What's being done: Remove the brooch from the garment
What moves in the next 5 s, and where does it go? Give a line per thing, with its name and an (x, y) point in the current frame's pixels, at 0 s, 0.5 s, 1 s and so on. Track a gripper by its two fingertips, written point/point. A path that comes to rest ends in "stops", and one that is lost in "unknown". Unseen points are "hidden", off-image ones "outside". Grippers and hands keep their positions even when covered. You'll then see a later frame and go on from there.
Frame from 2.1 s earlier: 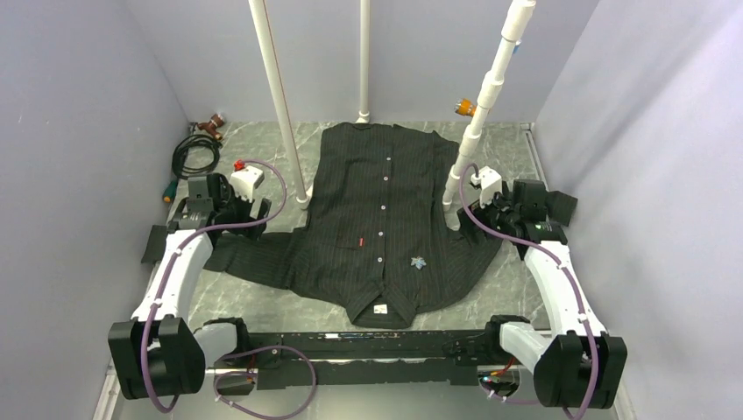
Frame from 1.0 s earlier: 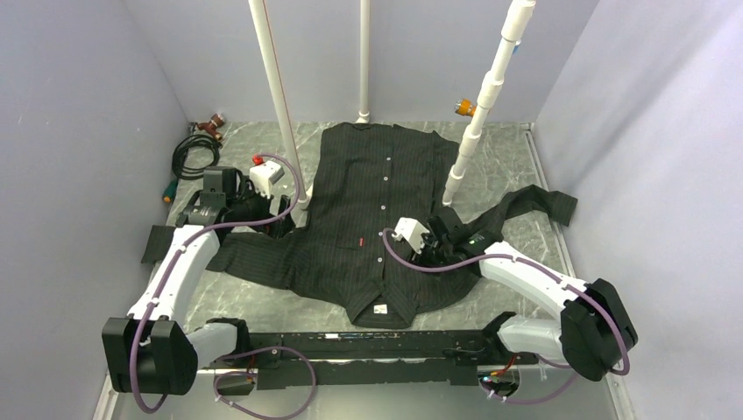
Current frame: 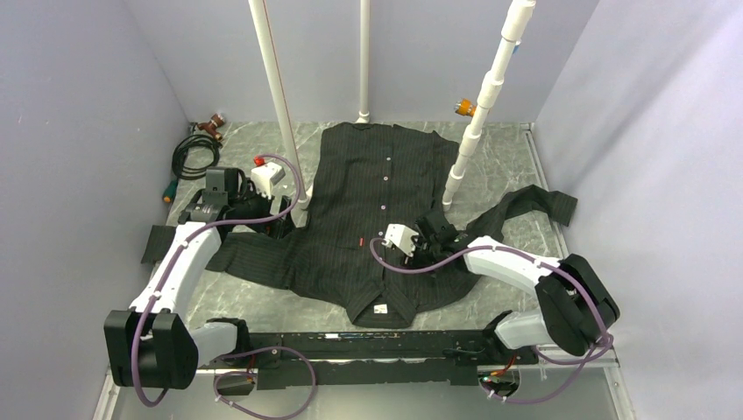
leaf-shaped brooch: hidden hidden hidden (405, 250) (404, 241) stops
robot's left gripper: (270, 214)/(294, 227) (271, 216)/(295, 228) (274, 218)/(297, 230) (286, 222)/(306, 235) (300, 219)/(316, 238) (340, 228)/(350, 248) (377, 227)/(385, 245) (393, 226)/(402, 237) (397, 231)/(402, 237) (398, 238)/(399, 241) (400, 248)/(400, 249)
robot's right gripper: (421, 267)/(426, 252) (420, 255)/(423, 246) (420, 251)/(420, 251) (415, 250)/(415, 250) (412, 243)/(412, 243) stops

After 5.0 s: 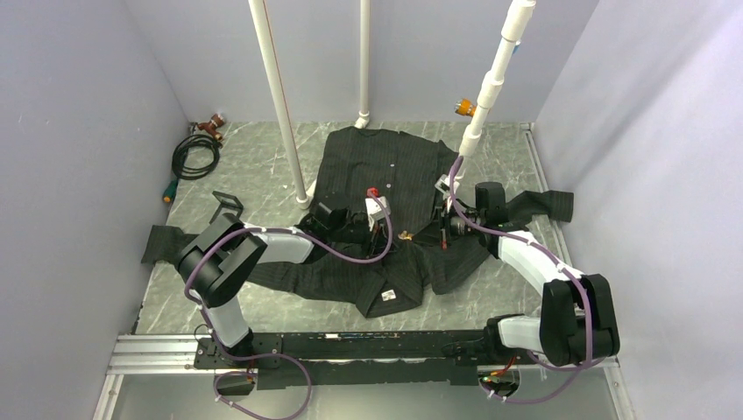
robot's left gripper: (400, 248)/(400, 249) (386, 231)/(387, 242) (396, 232)/(397, 238) (400, 238)/(400, 241) (399, 244)/(399, 244) (399, 249)/(399, 249) (401, 251)/(401, 251) (401, 248)/(400, 254) (386, 228)/(390, 239) (396, 234)/(400, 244) (402, 236)/(406, 245)
robot's right gripper: (412, 237)/(412, 237) (411, 236)/(411, 236) (409, 238)/(409, 238) (409, 238)/(409, 238) (410, 242)/(411, 239) (409, 248)/(410, 240) (409, 253)/(409, 249) (409, 251)/(409, 251) (409, 245)/(409, 245) stops

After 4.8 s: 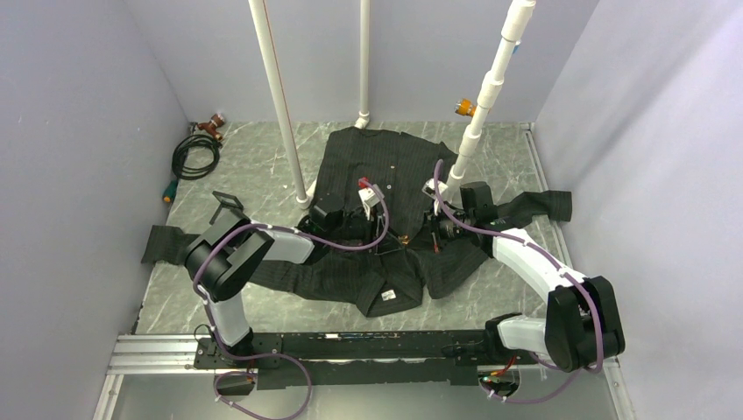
robot's left gripper: (400, 238)/(405, 246) (402, 233)/(407, 241) (402, 234)/(407, 242) (395, 234)/(401, 243) (397, 237)/(401, 245) (402, 236)/(405, 242) (403, 237)/(406, 241) (403, 240)/(405, 243) (403, 240)/(405, 244) (394, 231)/(397, 238) (386, 231)/(388, 239)

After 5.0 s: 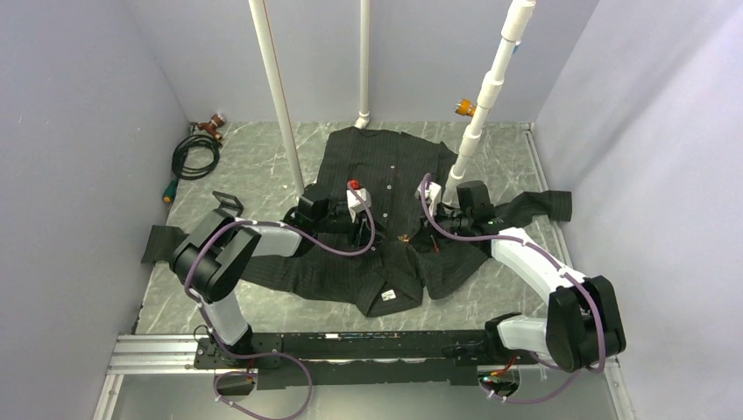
leaf-shaped brooch: (404, 239) (407, 238) (414, 238) (425, 234) (422, 218) (394, 214) (379, 206) (378, 207) (377, 213) (378, 216) (380, 219)
robot's left gripper: (386, 230)/(387, 239) (380, 223)/(382, 237) (378, 225)/(380, 239) (374, 224)/(377, 238) (349, 201)/(354, 214) (338, 195)/(350, 218) (353, 206)/(359, 220) (368, 205)/(369, 215) (375, 212)/(376, 218) (377, 218)/(377, 218) (377, 220)/(377, 220)
robot's right gripper: (410, 241)/(410, 241) (414, 238)/(414, 238) (423, 238)/(423, 238) (433, 237)/(433, 237) (426, 214)/(426, 214) (397, 217)/(397, 217) (384, 204)/(384, 204) (384, 206)/(384, 206) (382, 213)/(382, 213) (382, 218)/(383, 218) (385, 229)/(386, 223)

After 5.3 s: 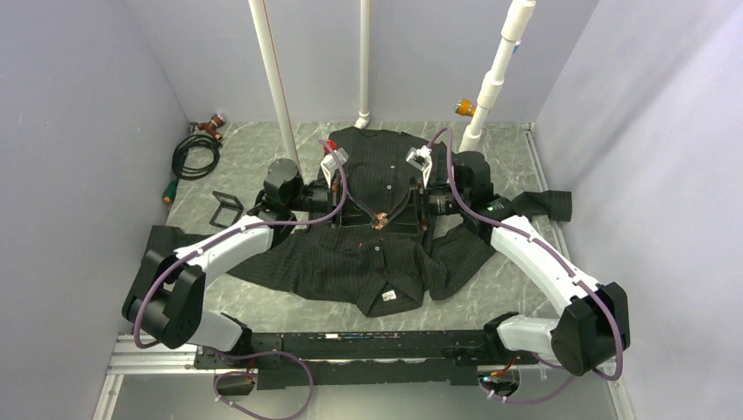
robot's left gripper: (378, 221)/(378, 221) (380, 223)/(380, 223) (380, 222)/(380, 222) (381, 220)/(381, 220) (381, 219)/(381, 219) (380, 223)/(380, 223) (379, 223)/(379, 223) (365, 210)/(366, 218) (375, 227)/(375, 232) (371, 222)/(368, 239) (359, 219)/(357, 241)
robot's right gripper: (381, 229)/(383, 221) (381, 225)/(383, 220) (381, 223)/(382, 221) (383, 220)/(384, 219) (384, 220)/(386, 218) (387, 221)/(390, 217) (387, 223)/(387, 223) (388, 225)/(388, 225) (386, 232)/(386, 232) (396, 211)/(396, 211) (406, 231)/(406, 231)

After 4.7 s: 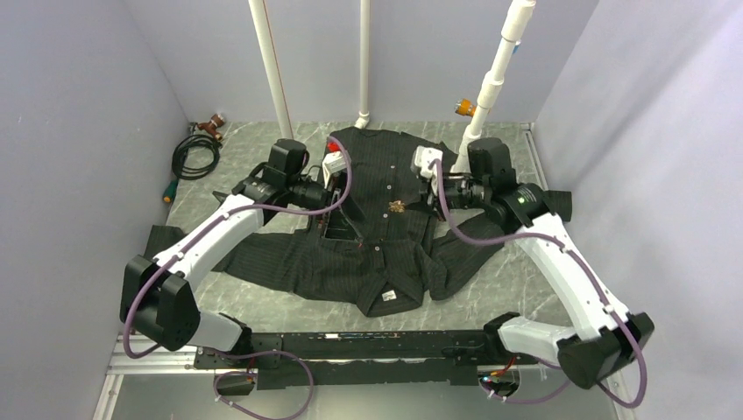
leaf-shaped brooch: (397, 207) (387, 230) (377, 252) hidden hidden hidden hidden hidden hidden hidden hidden
robot's left gripper: (366, 221)/(364, 239) (354, 214)/(353, 241) (365, 233)/(363, 270) (367, 232)/(367, 270) (370, 239)/(370, 272) (370, 246)/(370, 275) (373, 253)/(372, 275) (373, 257)/(373, 270) (367, 260)/(367, 272) (299, 248)/(302, 259) (228, 232)/(236, 236)
robot's right gripper: (404, 206)/(404, 206) (398, 243)/(398, 243) (384, 251)/(384, 251) (382, 256)/(382, 256) (379, 259)/(379, 259) (377, 260)/(377, 260) (377, 260)/(377, 260) (379, 261)/(379, 261) (387, 259)/(377, 253) (399, 254)/(389, 238) (415, 245)/(414, 213)

